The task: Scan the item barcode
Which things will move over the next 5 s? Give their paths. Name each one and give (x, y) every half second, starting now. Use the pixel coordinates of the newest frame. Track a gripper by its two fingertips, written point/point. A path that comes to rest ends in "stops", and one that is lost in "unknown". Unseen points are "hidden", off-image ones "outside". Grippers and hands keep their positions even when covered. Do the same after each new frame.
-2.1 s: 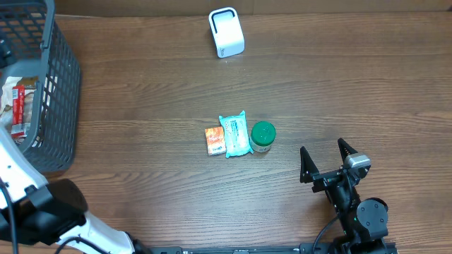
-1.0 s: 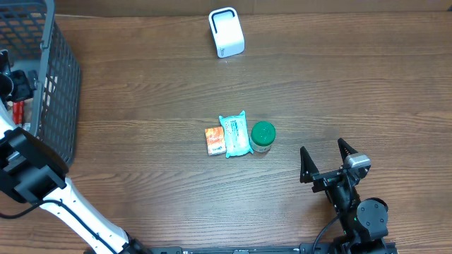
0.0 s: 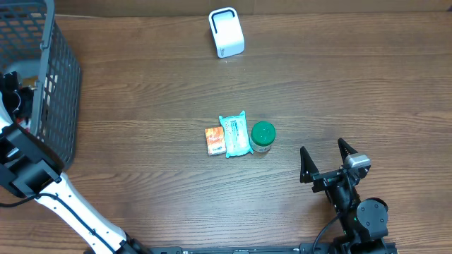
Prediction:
red stick packet: (18, 111) (18, 110) (17, 110) hidden hidden (127, 89) hidden (170, 140) stops
beige and brown snack pouch: (20, 111) (20, 111) (20, 104) (22, 71) (67, 66) (149, 106) (175, 136) (173, 141) stops
robot's left gripper: (24, 117)/(47, 108) (36, 113)/(37, 113) (22, 103)/(24, 103) outside (73, 74)/(75, 73) (158, 110)/(160, 110) (176, 142)/(177, 142) (165, 146)/(190, 144) (164, 129)/(190, 126) (124, 82)/(163, 71) (68, 95)/(110, 78)

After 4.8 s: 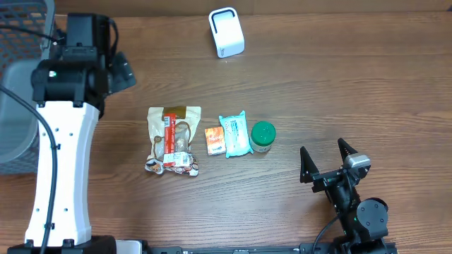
robot's right gripper: (304, 150)/(339, 141) (304, 150)/(339, 141) (304, 150)/(339, 141) (304, 150)/(339, 141) (304, 150)/(339, 141) (304, 150)/(339, 141) (304, 149)/(339, 141) (311, 151)/(347, 142) (330, 123)/(374, 118) (297, 106)/(334, 105) (274, 101)/(302, 98)

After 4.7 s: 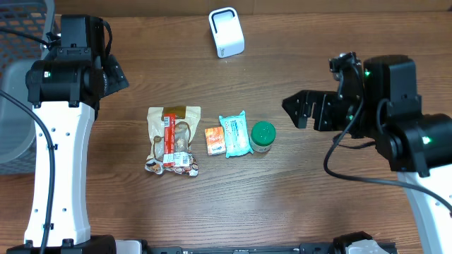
red stick packet: (169, 140) (169, 140) (169, 140) hidden hidden hidden hidden hidden (170, 142) (171, 139) (177, 128)
robot's right gripper: (285, 103)/(318, 103) (246, 112)/(271, 107) (174, 143)/(192, 136) (153, 154)/(167, 147) (158, 153)/(173, 147) (165, 149)/(176, 146) (165, 151)/(176, 148) (170, 156)/(175, 155) (170, 157)/(176, 156) (173, 158)/(177, 157) (179, 148)/(180, 148)

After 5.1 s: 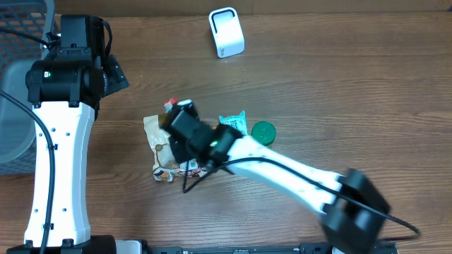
red stick packet: (179, 126) (195, 122) (203, 118) (203, 112) (198, 104) (194, 99) (191, 95) (187, 89) (191, 91) (193, 92) (194, 94)
robot's left gripper: (67, 95)/(109, 78) (67, 95)/(109, 78) (67, 93)/(109, 76) (141, 75)/(169, 70) (172, 82)/(196, 81) (181, 78)/(196, 77) (184, 78)/(186, 77) (183, 74)/(183, 74) (189, 76)/(189, 76) (193, 77)/(193, 77) (193, 77)/(193, 77)
robot's right gripper: (182, 142)/(183, 141) (209, 135)/(210, 135) (211, 134)/(212, 133) (211, 131)/(212, 130) (199, 115)/(200, 115) (196, 112)/(197, 112) (195, 108)/(195, 107) (200, 112)/(207, 105) (217, 109)/(221, 102) (215, 118)/(216, 111) (207, 128)/(206, 119)

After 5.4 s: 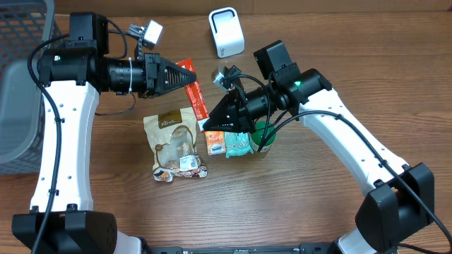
red stick packet: (196, 95) (196, 94) (200, 93) (206, 93) (207, 75) (209, 30) (216, 13) (228, 10) (229, 16) (231, 21) (231, 28)
robot's left gripper: (193, 77)/(193, 77) (192, 78)/(192, 78) (172, 75)/(172, 75) (119, 86)/(153, 80) (113, 87)/(149, 81) stops
robot's right gripper: (206, 127)/(206, 124) (205, 124)/(205, 124) (210, 122)/(210, 122) (218, 120)/(218, 120) (229, 109)/(229, 109) (235, 54)/(235, 54) (250, 19)/(250, 19) (249, 25)/(249, 25) (255, 30)/(255, 30) (258, 36)/(258, 36) (258, 45)/(258, 45)

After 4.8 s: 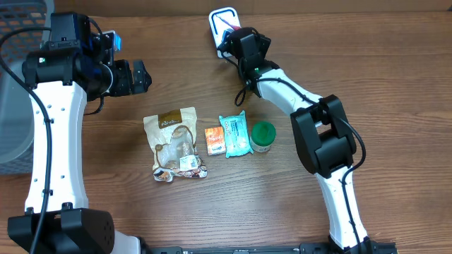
red stick packet: (231, 26) (232, 31) (235, 25) (237, 20) (331, 76) (322, 105) (317, 126) (317, 129) (317, 128) (324, 130) (330, 134)
robot's right gripper: (259, 42)/(259, 42) (259, 45)/(259, 45) (261, 47)/(261, 47) (268, 24)/(268, 24) (322, 91)/(322, 91) (317, 136)/(317, 136) (313, 145)/(327, 144) (311, 140)/(326, 141) (313, 134)/(320, 135) (323, 140)/(324, 140) (336, 143)/(337, 143)

